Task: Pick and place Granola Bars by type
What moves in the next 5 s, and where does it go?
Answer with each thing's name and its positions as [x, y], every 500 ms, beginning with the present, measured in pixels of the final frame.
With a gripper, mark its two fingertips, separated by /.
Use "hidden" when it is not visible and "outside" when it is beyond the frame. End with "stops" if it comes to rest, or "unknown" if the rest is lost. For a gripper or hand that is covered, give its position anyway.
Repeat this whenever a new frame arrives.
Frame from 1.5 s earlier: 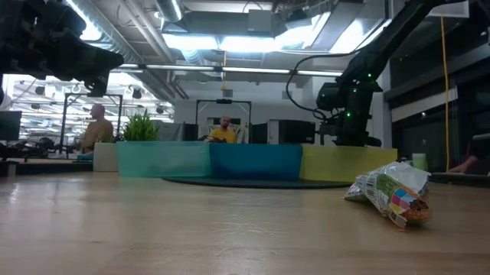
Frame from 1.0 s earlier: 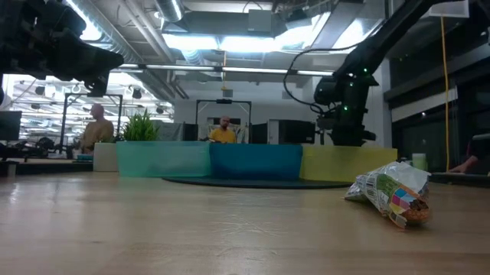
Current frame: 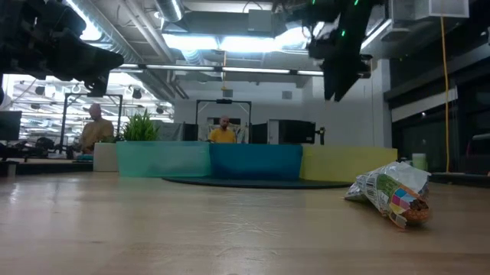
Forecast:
white-wrapped granola bar: hidden hidden hidden hidden hidden hidden hidden hidden [455, 18] [395, 39] [346, 71]
robot's right gripper: [326, 98]/[335, 99] [368, 65]/[383, 71] [445, 62]/[476, 67] [464, 101]/outside [488, 162]/outside [486, 217]/outside outside outside [445, 18]/[463, 22] [377, 50]/[385, 53] [332, 74]/[336, 76]

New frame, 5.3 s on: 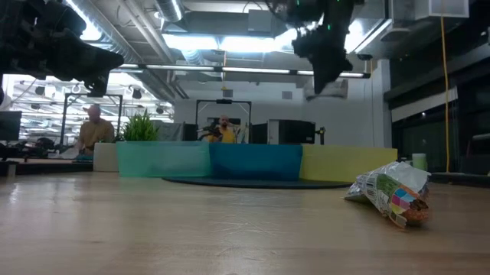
white-wrapped granola bar: [326, 89] [325, 108] [319, 137] hidden hidden hidden hidden hidden hidden hidden hidden
robot's right gripper: [317, 90]/[320, 92] [318, 107]/[321, 109] [310, 136]/[313, 137] [308, 157]/[311, 158] [307, 158]/[311, 159] [303, 139]/[312, 141] [303, 67]/[310, 76] outside/[339, 20] [330, 23]/[349, 49] [325, 116]/[358, 126] [329, 167]/[374, 169]

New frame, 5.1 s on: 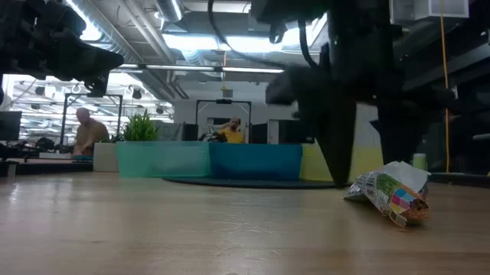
green and orange granola bar: [393, 193] [390, 132] [387, 71] [383, 26] [372, 50] [358, 82] [339, 126] hidden hidden hidden hidden
robot's right gripper: [336, 179]/[382, 179] [350, 197]/[380, 195] [373, 90]/[375, 91] [378, 38]/[380, 39] [368, 53]/[369, 54] [348, 79]/[348, 79] [321, 121]/[321, 122] [320, 152]/[321, 153] [316, 138]/[322, 140] outside outside

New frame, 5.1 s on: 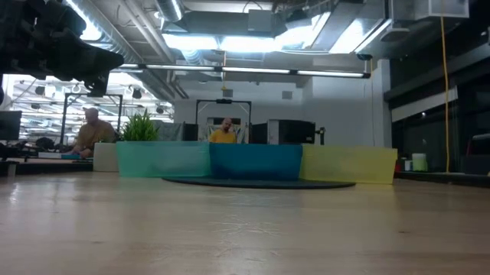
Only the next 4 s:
robot's right gripper: outside outside [412, 40]/[412, 40] [397, 62]/[396, 62] stops

